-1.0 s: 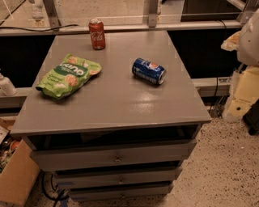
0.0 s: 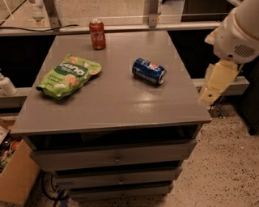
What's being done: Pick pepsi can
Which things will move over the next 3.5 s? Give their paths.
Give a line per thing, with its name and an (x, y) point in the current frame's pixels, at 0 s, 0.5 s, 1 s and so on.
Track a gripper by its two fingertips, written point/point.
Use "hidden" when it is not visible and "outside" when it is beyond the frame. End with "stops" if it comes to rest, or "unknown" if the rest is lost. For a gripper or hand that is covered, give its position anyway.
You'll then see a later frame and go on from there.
robot gripper: (204, 103)/(206, 40) (182, 97)/(188, 44) (160, 92)/(170, 48) (144, 87)/(157, 52) (143, 85)/(155, 56) (142, 83)/(153, 61) (141, 80)/(151, 61) (141, 77)/(150, 59)

